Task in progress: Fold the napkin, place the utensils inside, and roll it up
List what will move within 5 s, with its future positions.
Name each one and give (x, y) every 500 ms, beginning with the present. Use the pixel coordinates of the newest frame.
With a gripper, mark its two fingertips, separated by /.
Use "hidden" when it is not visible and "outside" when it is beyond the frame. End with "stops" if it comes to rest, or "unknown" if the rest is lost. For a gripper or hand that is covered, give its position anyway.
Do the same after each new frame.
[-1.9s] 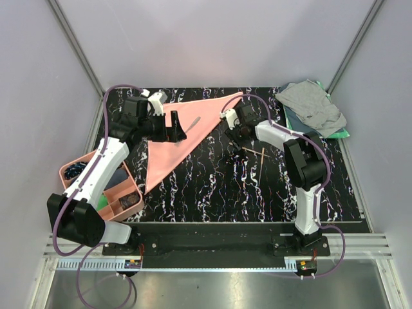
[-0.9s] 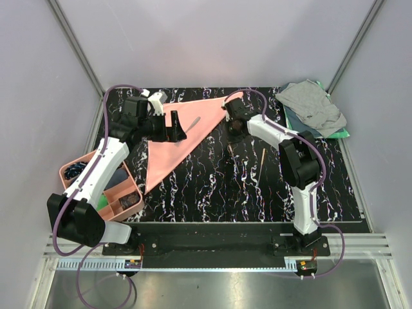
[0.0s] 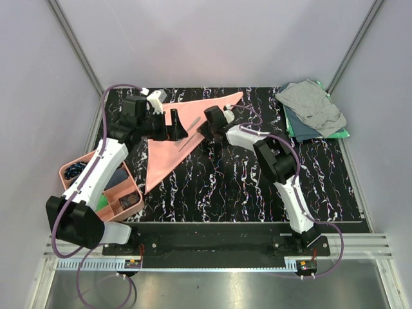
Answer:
thin orange-handled utensil: (261, 165) (261, 165) (261, 165) (261, 165) (261, 165) (261, 165) (261, 165) (262, 163) (259, 161) (219, 145) (193, 137)
robot's right gripper: (199, 130)/(199, 130) (197, 125)/(197, 125) (199, 126)/(199, 126) (197, 124)/(202, 127) (259, 126)/(267, 131) (266, 155)/(273, 158) (263, 153)/(269, 155) (264, 149)/(269, 150) (265, 147)/(265, 147) (223, 143)/(223, 143) (200, 127)/(200, 127)

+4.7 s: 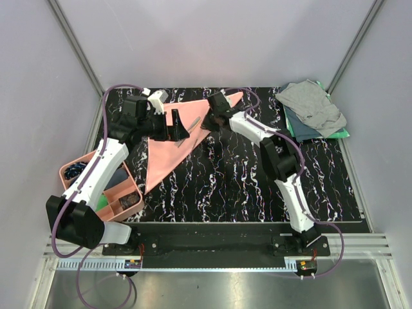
pink cloth napkin: (180, 130) (180, 130) (180, 130) (180, 130) (180, 130) (180, 130) (180, 130) (181, 130) (193, 129) stops
silver utensil: (189, 130) (189, 130) (189, 130) (189, 130) (189, 130) (189, 130) (189, 130) (189, 130) (200, 129) (206, 130) (206, 131)
thin orange-handled utensil: (189, 134) (189, 134) (189, 134) (189, 134) (189, 134) (189, 134) (189, 134) (190, 134) (199, 133) (206, 134) (206, 135)
robot's right gripper: (203, 127)/(203, 127) (201, 125)/(201, 125) (201, 127)/(201, 127) (200, 124)/(204, 127) (235, 104)/(239, 107) (239, 101)/(242, 105) (239, 95)/(241, 99) (241, 99)/(241, 99) (261, 110)/(261, 110) (274, 113)/(274, 113) (225, 108)/(225, 108)

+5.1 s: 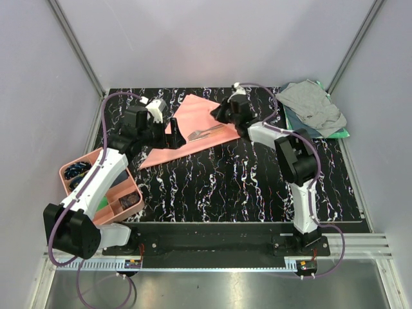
pink cloth napkin: (193, 129) (190, 130) (188, 131) (188, 131) (192, 131) (192, 131) (192, 131) (192, 131) (194, 131) (215, 137) (233, 142)
robot's left gripper: (167, 141)/(185, 141) (168, 141)/(186, 142) (168, 141)/(186, 142) (164, 143)/(183, 142) (151, 165)/(169, 156) (154, 165)/(172, 156) (154, 164)/(172, 155) (154, 164)/(172, 155) (155, 164)/(173, 155) (165, 159)/(184, 154) (169, 162)/(187, 157)
robot's right gripper: (212, 113)/(212, 113) (193, 124)/(193, 124) (186, 132)/(186, 132) (187, 143)/(193, 143) (224, 125)/(230, 127) (241, 136)/(245, 139) (232, 135)/(235, 137) (231, 136)/(232, 137) (231, 139)/(231, 139) (251, 151)/(251, 151) (276, 159)/(276, 159)

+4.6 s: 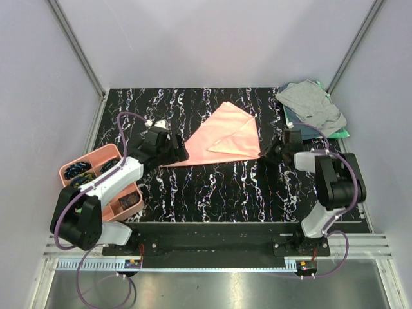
pink cloth napkin: (223, 140) (238, 143) (239, 143) (239, 143) (239, 143) (239, 143) (240, 142) (242, 141) (244, 140) (249, 139) (250, 138)
robot's left gripper: (168, 160)/(187, 155) (168, 170)/(183, 165) (171, 173)/(182, 167) (171, 169)/(179, 163) (174, 168)/(179, 164) (177, 167)/(178, 166) (182, 167)/(182, 167) (191, 149)/(191, 149) (225, 140)/(225, 140) (257, 147)/(257, 147) (267, 153)/(267, 153)
robot's right gripper: (260, 154)/(260, 154) (275, 160)/(276, 160) (272, 157)/(276, 161) (270, 157)/(276, 161) (269, 157)/(275, 161) (269, 157)/(275, 162) (269, 157)/(275, 162) (271, 154)/(279, 160) (273, 153)/(281, 159) (276, 151)/(286, 157) (278, 152)/(288, 158)

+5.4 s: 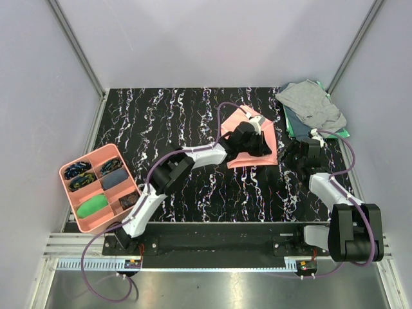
pink cloth napkin: (250, 138) (251, 138) (251, 138) (251, 138) (251, 138) (251, 138) (251, 139) (250, 141) (247, 149) (247, 157) (247, 157)
robot's left gripper: (271, 152)/(271, 152) (274, 155)/(274, 155) (276, 157)/(276, 157) (272, 157)/(282, 159) (252, 142)/(266, 146) (218, 148)/(233, 148) (211, 146)/(226, 145) (198, 148)/(213, 146) (182, 169)/(197, 166) (183, 174)/(197, 171) (183, 174)/(197, 170)
robot's right gripper: (278, 154)/(288, 161) (279, 154)/(289, 161) (280, 154)/(290, 161) (285, 152)/(296, 160) (278, 158)/(287, 166) (276, 154)/(283, 161) (276, 157)/(279, 160) (273, 164)/(273, 164) (254, 180)/(254, 180) (247, 189)/(251, 192) (227, 170)/(236, 168)

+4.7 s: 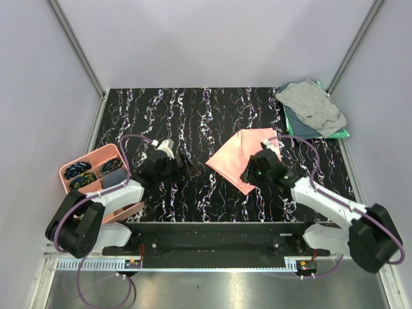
pink cloth napkin: (247, 157) (247, 157) (247, 157) (247, 158) (241, 158) (233, 158) stops
robot's left gripper: (183, 174)/(197, 170) (182, 173)/(196, 169) (200, 153)/(212, 151) (216, 154)/(225, 154) (212, 162)/(218, 162) (199, 176)/(210, 174) (188, 179)/(199, 177) (188, 183)/(198, 180) (187, 184)/(198, 181) (189, 185)/(199, 182) (191, 185)/(200, 181)
robot's right gripper: (241, 177)/(248, 179) (217, 175)/(225, 170) (244, 165)/(258, 168) (256, 175)/(269, 184) (251, 167)/(263, 175) (249, 163)/(262, 170) (226, 176)/(241, 171) (219, 186)/(230, 177) (224, 188)/(230, 180) (224, 186)/(227, 181) (223, 185)/(223, 184)

